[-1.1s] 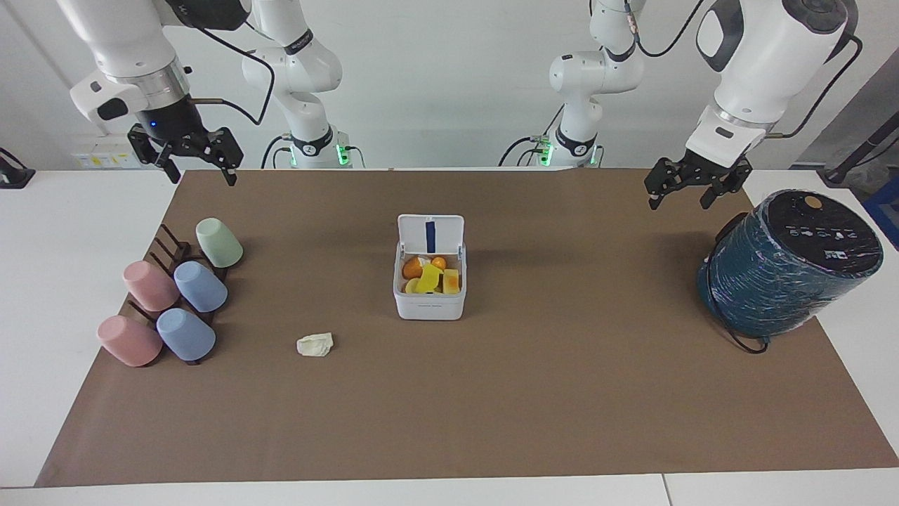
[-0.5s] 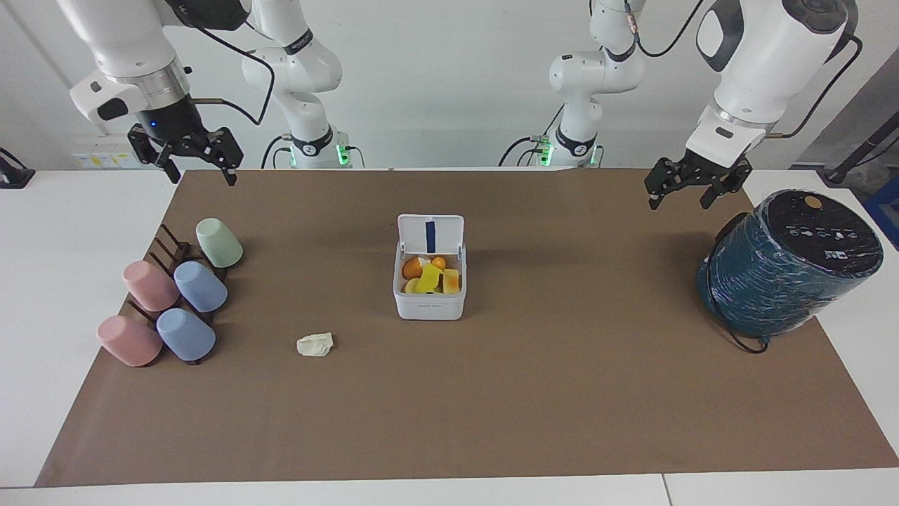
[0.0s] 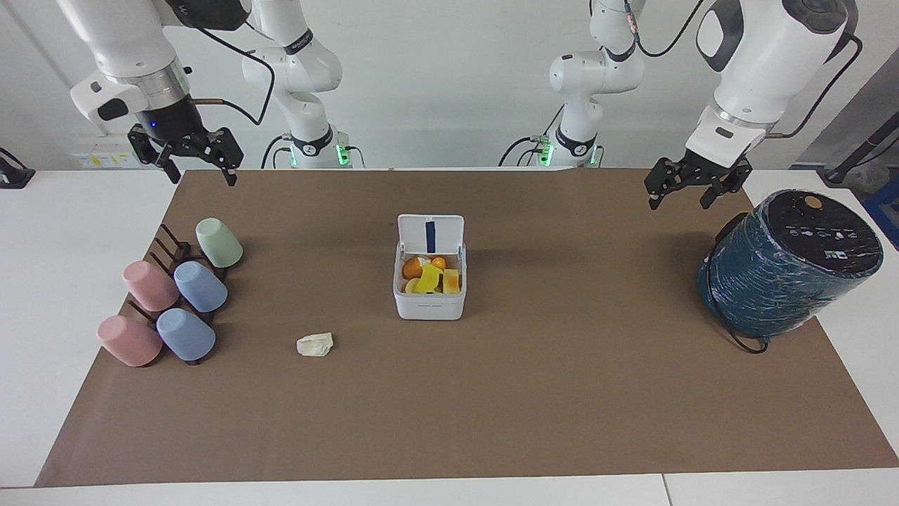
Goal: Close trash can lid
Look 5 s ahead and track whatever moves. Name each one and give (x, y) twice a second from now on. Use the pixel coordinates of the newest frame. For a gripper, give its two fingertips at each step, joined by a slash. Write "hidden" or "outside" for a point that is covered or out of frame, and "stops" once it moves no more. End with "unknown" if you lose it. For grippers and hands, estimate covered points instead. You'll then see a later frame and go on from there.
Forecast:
white trash can lid: (430, 233) (430, 233) (430, 233) (430, 233) (430, 233) (430, 233) (430, 234) (430, 239) (430, 251) (430, 264) (430, 267)
left gripper: (176, 183)/(232, 186) (194, 182)/(250, 185) (226, 180)/(283, 183) (286, 174)/(340, 177) (348, 171)/(386, 174) (397, 185)/(412, 186) (429, 212)/(434, 212) (426, 233)/(430, 233) (421, 257)/(425, 257) (423, 272)/(427, 272) (424, 277)/(428, 277)

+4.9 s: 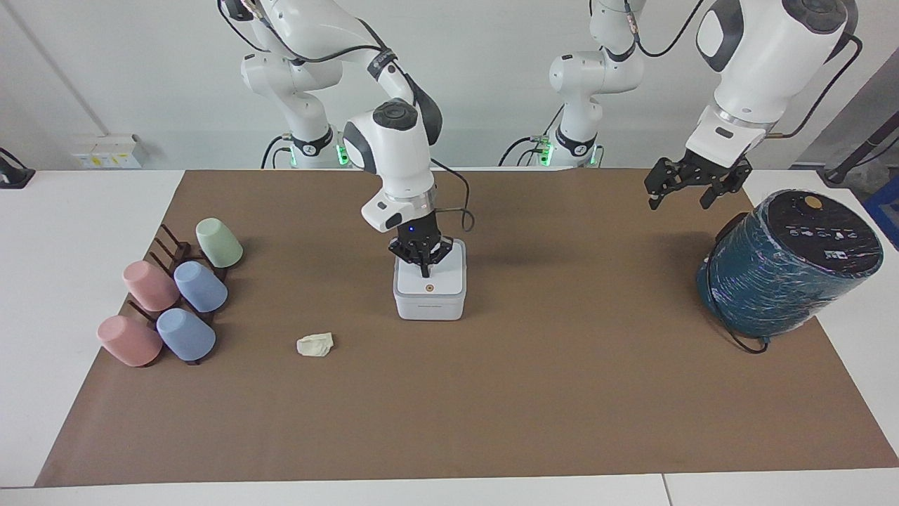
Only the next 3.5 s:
left gripper: (424, 277)/(428, 277) (424, 278)/(428, 278) (420, 270)/(424, 270) (408, 264)/(412, 264) (313, 248)/(325, 249) (247, 230)/(283, 236) (207, 205)/(261, 216) (160, 177)/(215, 187)

